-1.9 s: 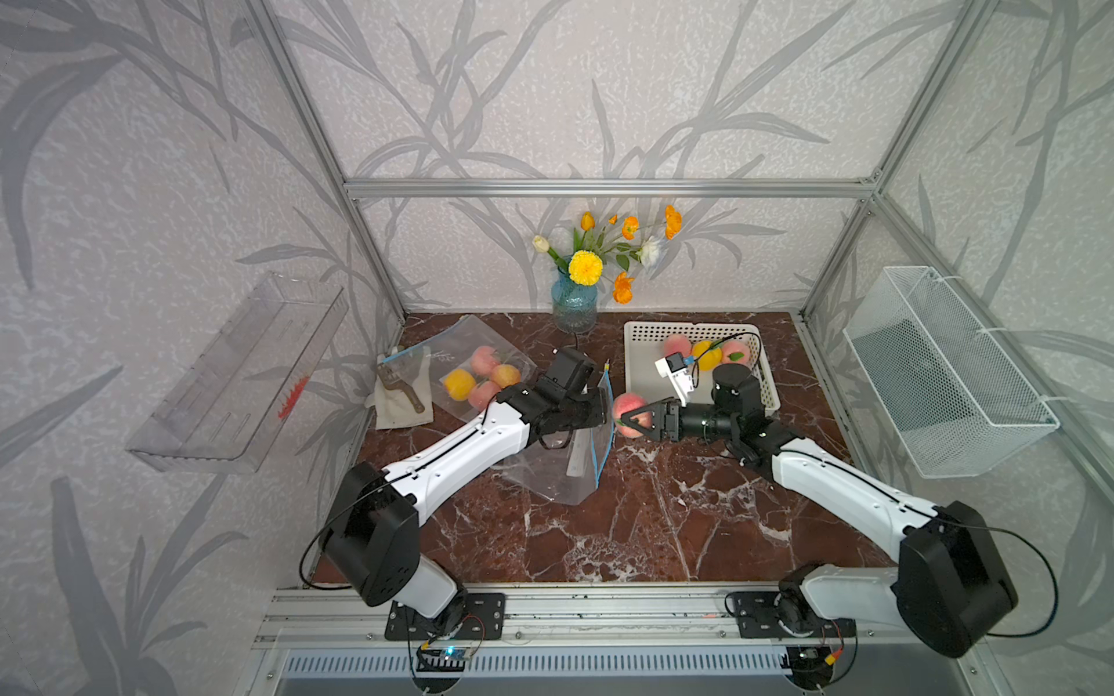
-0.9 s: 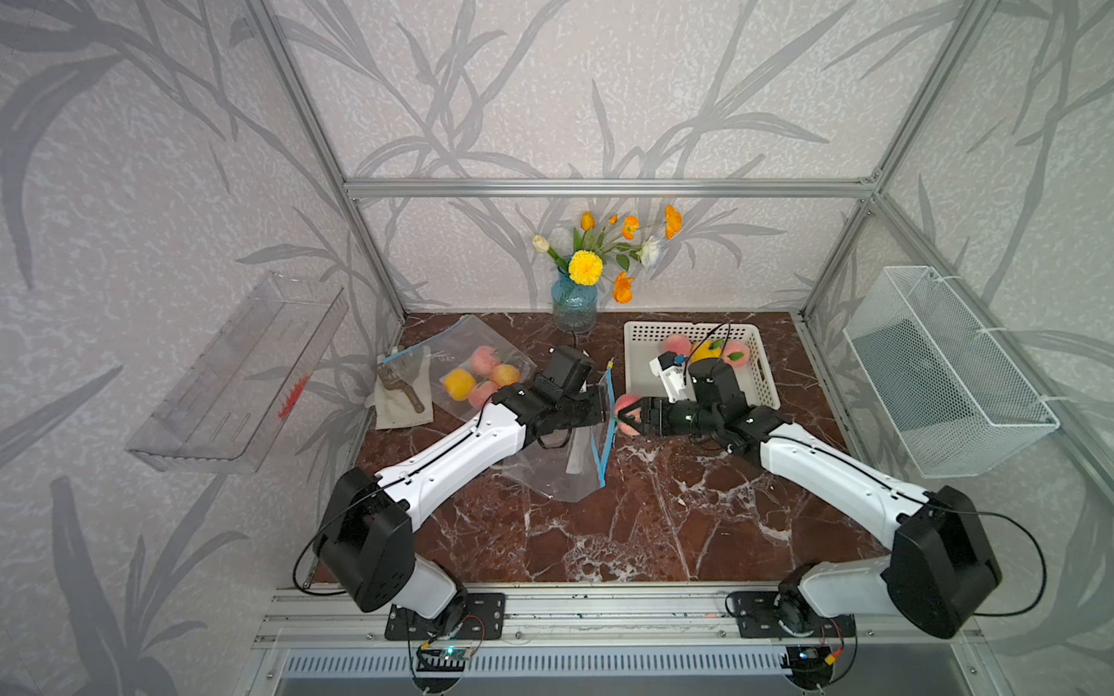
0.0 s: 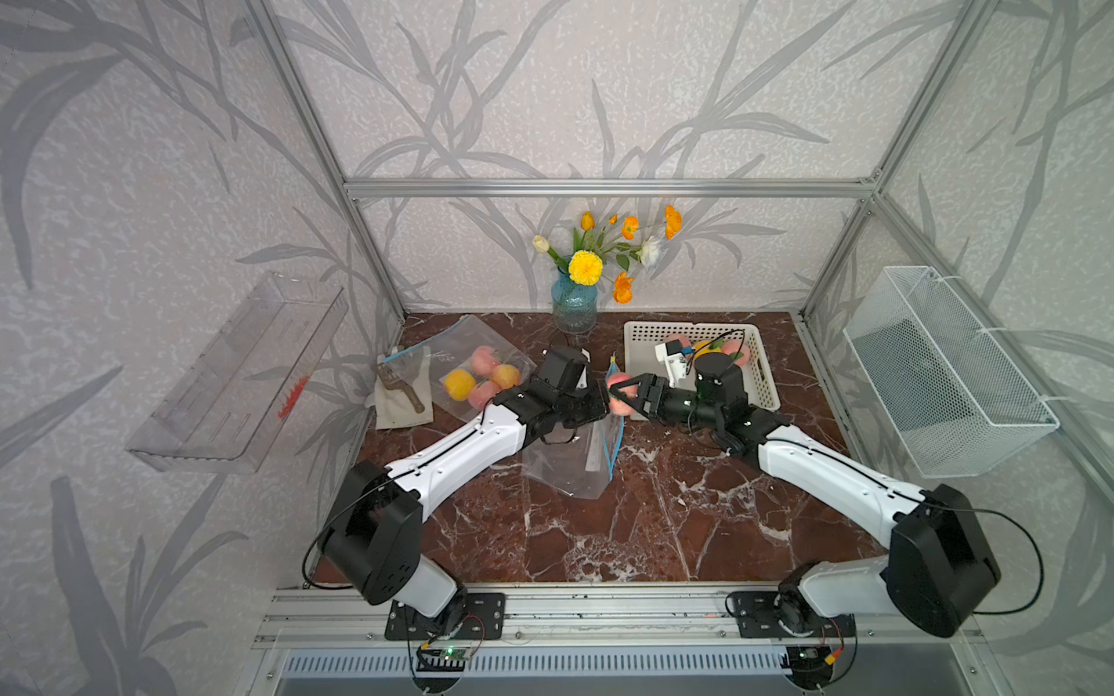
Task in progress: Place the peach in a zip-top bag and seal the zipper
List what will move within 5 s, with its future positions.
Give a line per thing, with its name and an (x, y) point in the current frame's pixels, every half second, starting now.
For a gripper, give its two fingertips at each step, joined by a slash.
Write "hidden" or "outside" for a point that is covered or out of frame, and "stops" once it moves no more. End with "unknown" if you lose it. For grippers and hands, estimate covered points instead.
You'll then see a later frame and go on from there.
pink peach: (623, 393) (619, 416) (615, 418) (612, 412) (613, 412) (613, 412) (607, 415) (603, 426) (601, 434) (593, 425) (582, 426)
clear zip-top bag with blue zipper: (571, 437) (569, 434) (569, 430) (569, 426) (571, 423) (572, 421) (567, 421) (563, 423) (560, 424) (555, 421) (547, 419)
robot's left gripper: (612, 404)/(614, 404) (609, 400)/(610, 400) (605, 396)/(606, 396) (601, 391)/(602, 390) (600, 391)/(601, 391) (600, 391)/(601, 391) (599, 390)/(600, 390) (588, 394)/(589, 394) (584, 391)/(585, 390) (580, 390)/(581, 389) (572, 389)/(573, 388)
robot's right gripper: (611, 390)/(624, 400) (611, 419)/(632, 424) (607, 425)/(630, 423) (605, 418)/(631, 415) (595, 422)/(620, 419) (599, 418)/(626, 416) (588, 420)/(620, 418) (584, 416)/(612, 417) (586, 421)/(611, 425) (576, 408)/(601, 414) (567, 408)/(591, 419)

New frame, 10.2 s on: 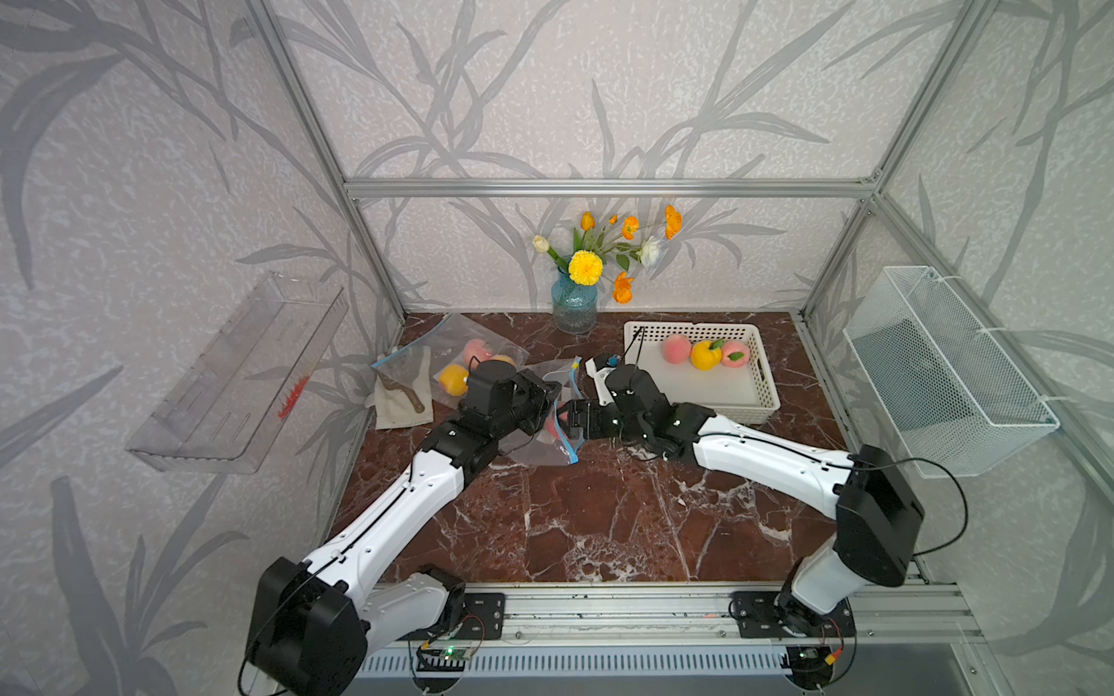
robot's right gripper: (555, 415)/(587, 413) (575, 406)/(599, 403) (557, 403)/(581, 413) (552, 409)/(580, 414) (568, 389)/(603, 390) (569, 387)/(605, 380) (577, 396)/(608, 391) (574, 413)/(593, 409) (586, 409)/(587, 409) stops

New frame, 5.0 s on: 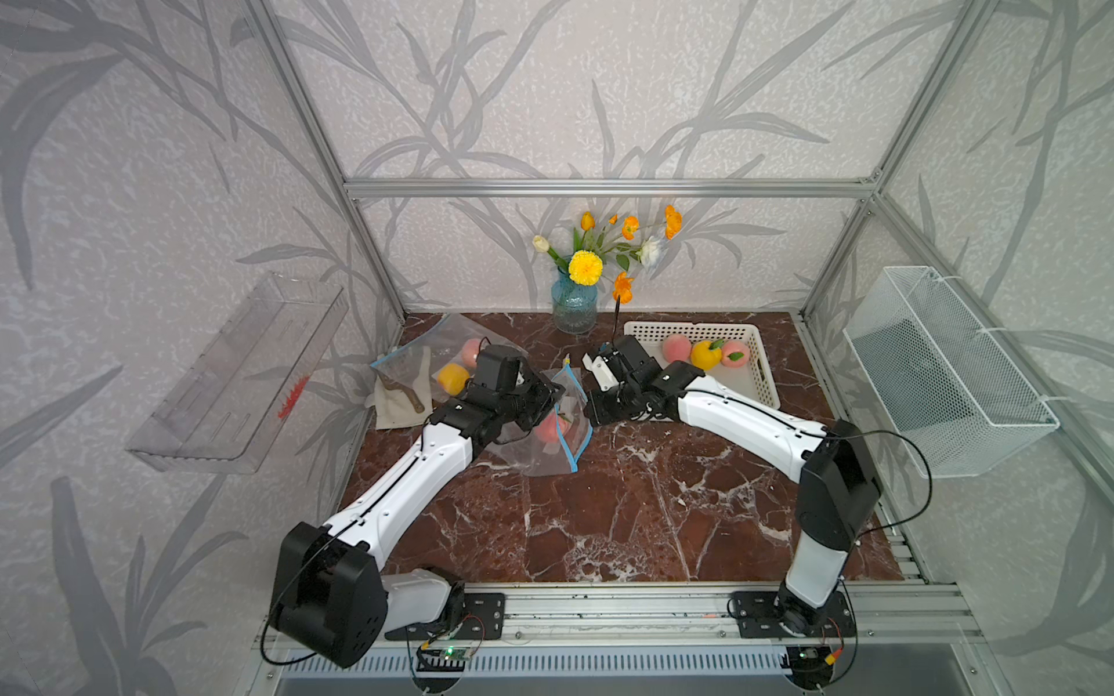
pink peach: (550, 426) (557, 421) (562, 425) (550, 416) (526, 430) (536, 447) stops
pink peach: (677, 348) (677, 348) (677, 348) (677, 348) (677, 348) (677, 348) hidden hidden (673, 354) (677, 365) (648, 370)
robot's left gripper: (559, 394)/(563, 389) (555, 412)/(572, 402) (554, 411)/(556, 411) (529, 391)/(530, 391) (533, 387)/(534, 387) (563, 400)/(563, 399) (574, 400)/(575, 399) stops
robot's right gripper: (585, 413)/(586, 413) (585, 404)/(587, 404) (587, 405)/(589, 405) (606, 393)/(608, 393) (593, 387)/(597, 385) (590, 399)/(609, 391) (655, 358)/(696, 358) (658, 345)/(691, 344) (661, 347)/(688, 345) (665, 360)/(686, 359) (651, 361)/(669, 362)

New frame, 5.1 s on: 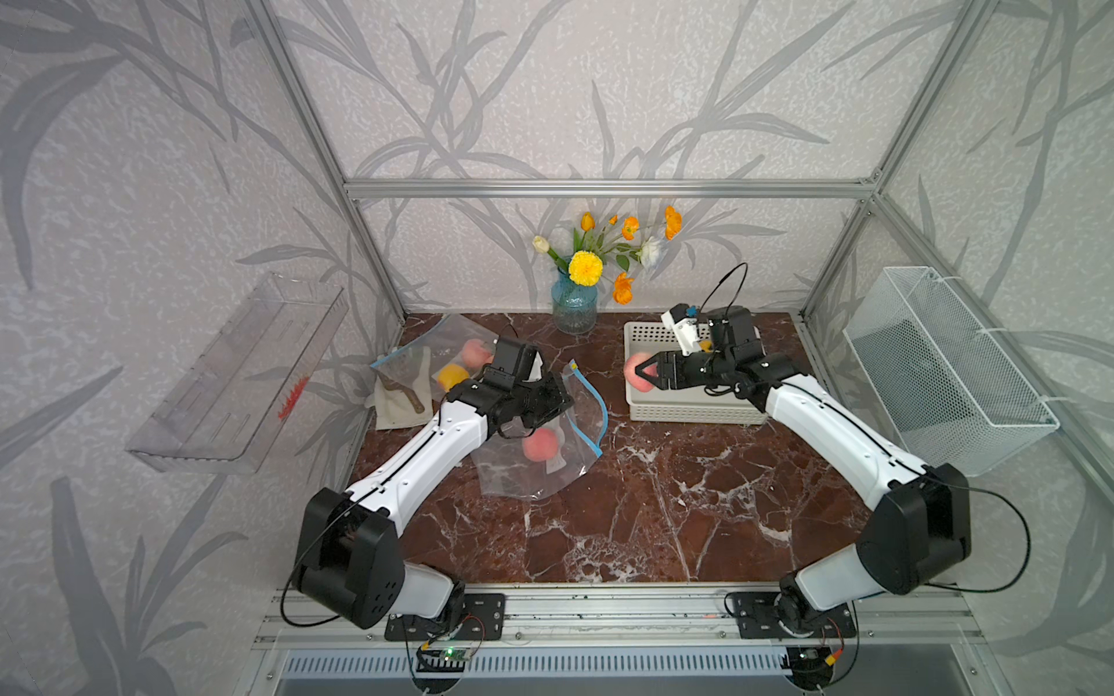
pink peach: (541, 444) (544, 440) (548, 433) (550, 430) (551, 425) (550, 425) (550, 425) (548, 425) (548, 425) (555, 426) (564, 426)
pink peach: (642, 371) (602, 398) (588, 404) (569, 419) (569, 416) (567, 416) (567, 416) (566, 416) (566, 417) (574, 420) (585, 423)
yellow peach: (708, 355) hidden (708, 355) hidden hidden (707, 355) (700, 355) (693, 354) (687, 349) (662, 340) (636, 354)
clear zip-top bag with blue zipper: (541, 437) (543, 433) (545, 426) (550, 421) (554, 416) (554, 416) (553, 416) (552, 416) (552, 417) (559, 418) (571, 417)
robot's left gripper: (573, 402)/(574, 401) (572, 398)/(573, 397) (570, 394)/(570, 394) (564, 391)/(565, 390) (558, 389)/(559, 389) (558, 388)/(559, 387) (559, 388)/(560, 387) (560, 388)/(561, 387) (561, 389)/(561, 389) (574, 386)/(575, 386) (597, 383)/(598, 382)
robot's right gripper: (636, 370)/(653, 369) (592, 409)/(605, 403) (582, 404)/(604, 397) (597, 389)/(623, 380) (669, 358)/(709, 361) (680, 353)/(719, 355) (679, 357)/(717, 358) (681, 356)/(711, 356) (679, 363)/(705, 365) (659, 347)/(675, 344) (618, 373)/(627, 363)

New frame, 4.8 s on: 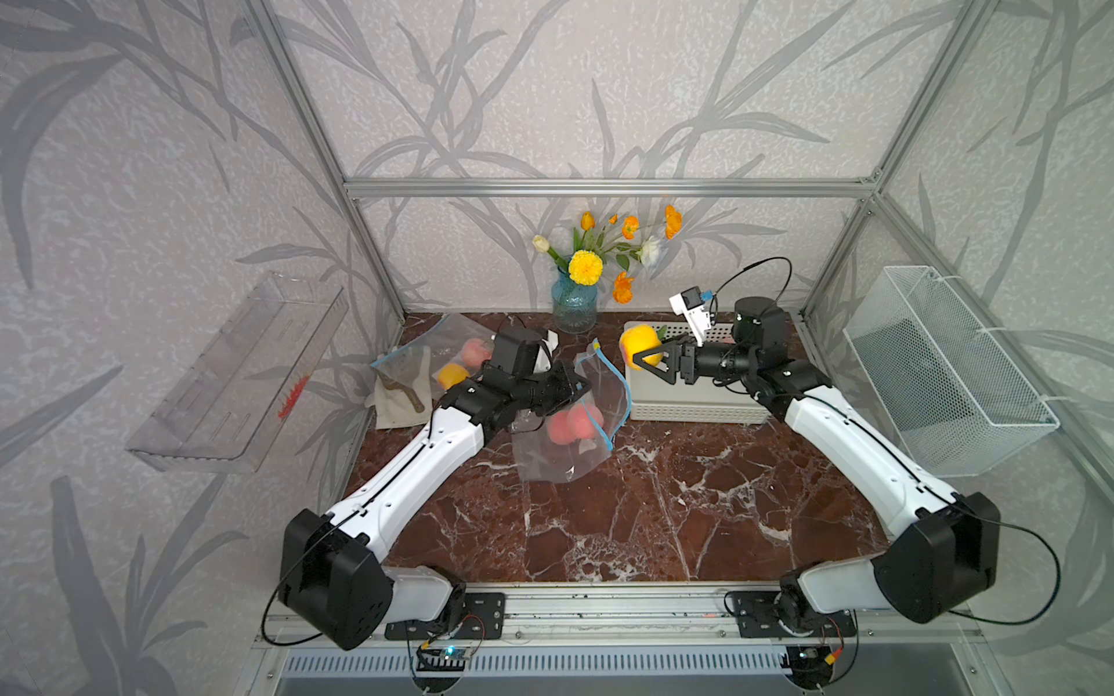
pink peach: (585, 421) (585, 426) (585, 432) (581, 444) (583, 442) (583, 442) (588, 444) stops
yellow peach: (641, 345) (628, 368) (616, 391) (594, 411) (580, 405) (580, 405) (585, 405) stops
clear zip-top bag with blue zipper: (569, 418) (573, 415) (576, 412) (587, 407) stops
robot's right gripper: (634, 358)/(645, 351) (612, 384)/(624, 372) (604, 388)/(625, 369) (626, 368)/(656, 351) (688, 355)/(730, 355) (702, 346)/(739, 343) (707, 349)/(741, 343) (708, 359)/(735, 354) (705, 373)/(738, 369) (701, 364)/(733, 361) (700, 363)/(726, 361)

